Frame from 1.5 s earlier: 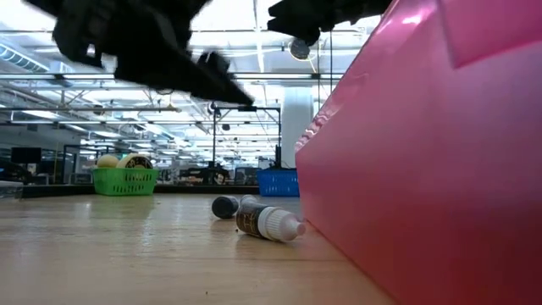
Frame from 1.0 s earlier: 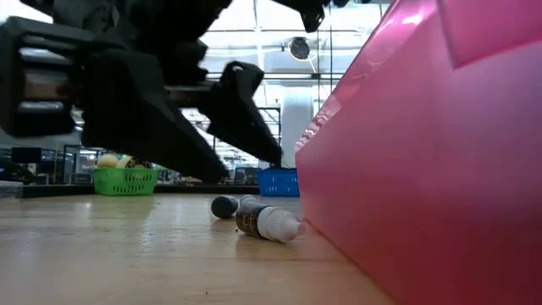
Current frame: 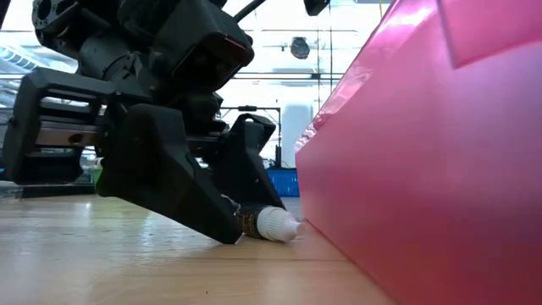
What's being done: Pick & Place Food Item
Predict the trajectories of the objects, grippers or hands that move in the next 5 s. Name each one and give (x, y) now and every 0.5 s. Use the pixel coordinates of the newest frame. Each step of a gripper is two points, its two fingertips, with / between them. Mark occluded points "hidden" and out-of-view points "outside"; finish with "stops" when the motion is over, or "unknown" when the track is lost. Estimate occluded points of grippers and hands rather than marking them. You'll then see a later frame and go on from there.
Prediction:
brown-labelled dropper bottle with white cap: (268, 223) (266, 169) (263, 116) (263, 91) (264, 73) (266, 56) (273, 46) (273, 50) (272, 53) (270, 53) (272, 90)
robot's left gripper: (274, 228)/(228, 247) (270, 227)/(255, 233) (264, 143)/(257, 147) (233, 73)/(230, 77) (254, 56)/(253, 62) (258, 57)/(257, 63) (267, 46)/(266, 52) (264, 52)/(263, 58) (263, 53)/(262, 59) (256, 40)/(259, 53) (237, 92)/(238, 96)
robot's right gripper: outside outside outside/(284, 2) (294, 52)/(290, 67) (291, 77)/(294, 92) (281, 50)/(281, 78) (268, 37)/(268, 69) (252, 40)/(253, 63) (252, 50)/(253, 62) (253, 57)/(253, 66) (256, 90)/(257, 97)

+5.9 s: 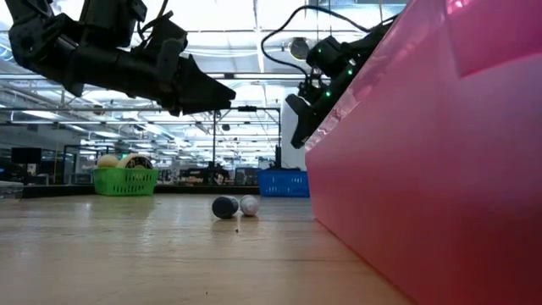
dark dropper bottle with white cap: (225, 207) (225, 207) (225, 207) (225, 207) (225, 207) (221, 206) (217, 205) (214, 201) (203, 187) (221, 144) (239, 100)
robot's left gripper: (232, 103)/(236, 95) (232, 103)/(236, 95) (232, 106)/(235, 96) (225, 130)/(213, 125) (232, 166)/(235, 156) (209, 205)/(223, 209) (213, 207)/(212, 219) (210, 216)/(209, 221) (209, 193)/(207, 197) (235, 102)/(233, 110) (258, 67)/(257, 75)
robot's right gripper: (293, 143)/(297, 144) (288, 151)/(293, 153) (277, 127)/(287, 134) (268, 41)/(271, 56) (271, 20)/(271, 39) (273, 11)/(271, 31) (283, 32)/(281, 50) (285, 27)/(283, 45) (290, 38)/(287, 55) (288, 86)/(293, 98) (276, 70)/(281, 92)

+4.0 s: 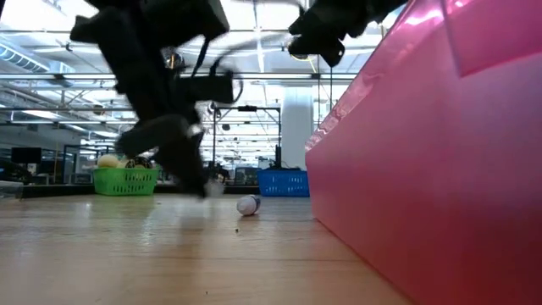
dark dropper bottle with white cap: (203, 187) (221, 144) (239, 100) (257, 57) (261, 53) (264, 56) (264, 69) (265, 87) (270, 112) (292, 134) hidden
robot's left gripper: (209, 193)/(207, 197) (235, 102)/(233, 110) (258, 67)/(257, 75) (265, 53)/(265, 62) (266, 48)/(266, 57) (269, 48)/(269, 56) (273, 27)/(279, 37) (237, 39)/(239, 35) (226, 94)/(229, 88) (229, 117)/(232, 114) (229, 117)/(232, 114)
robot's right gripper: (290, 38)/(287, 55) (288, 86)/(293, 98) (276, 70)/(281, 92) (246, 52)/(252, 81) (246, 46)/(249, 70) (246, 53)/(247, 64) (247, 57)/(247, 65) (253, 86)/(255, 91) (268, 121)/(271, 122) (293, 143)/(297, 144) (292, 150)/(295, 151)

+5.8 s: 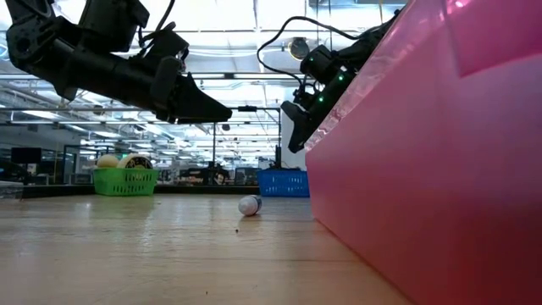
small dropper bottle with white cap: (250, 205) (250, 205) (250, 205) (250, 205) (250, 205) (251, 204) (259, 202) (264, 202) (269, 175) (279, 113) (285, 81)
robot's left gripper: (229, 117)/(232, 114) (229, 117)/(232, 114) (229, 118)/(232, 115) (229, 137)/(227, 139) (247, 151)/(229, 161) (267, 192)/(247, 211) (252, 212)/(236, 223) (252, 214)/(241, 220) (269, 198)/(267, 201) (285, 97)/(285, 101) (284, 80)/(284, 85)
robot's right gripper: (291, 149)/(296, 150) (290, 148)/(295, 149) (289, 147)/(296, 149) (277, 75)/(283, 88) (319, 14)/(316, 35) outside/(356, 24) outside/(361, 26) outside/(361, 26) (357, 29)/(352, 48) (343, 102)/(349, 114) (303, 79)/(307, 101)

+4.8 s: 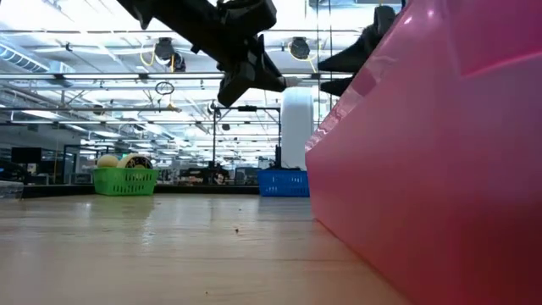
small dropper bottle with white cap: (284, 82) (285, 81) (287, 80) (289, 78) (289, 79) (293, 98) (295, 129) (296, 152) hidden hidden hidden
robot's left gripper: (283, 81)/(284, 86) (283, 81)/(284, 85) (285, 79)/(285, 84) (287, 74)/(288, 79) (288, 60)/(293, 62) (248, 37)/(239, 20) (204, 56)/(198, 38) (204, 63)/(197, 45) (200, 61)/(194, 44) (162, 54)/(153, 36) (154, 72)/(146, 56)
robot's right gripper: (317, 74)/(319, 92) (280, 70)/(284, 94) (279, 72)/(281, 89) (280, 76)/(281, 82) (281, 75)/(281, 81) (278, 103)/(280, 107) (292, 142)/(295, 144) (291, 153)/(297, 155) (296, 132)/(301, 137) (369, 88)/(372, 93) (406, 83)/(406, 89)

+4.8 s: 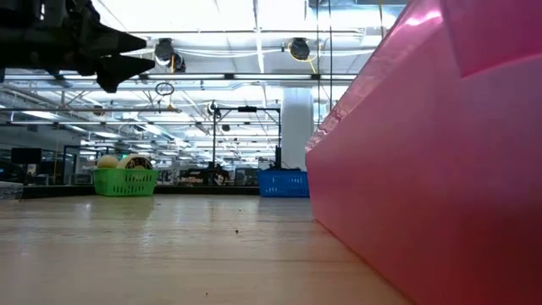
robot's left gripper: (156, 65)/(147, 46) (151, 79)/(146, 66) stops
robot's right gripper: (397, 78)/(398, 84) (402, 88)/(401, 94) (405, 100)/(403, 103) stops

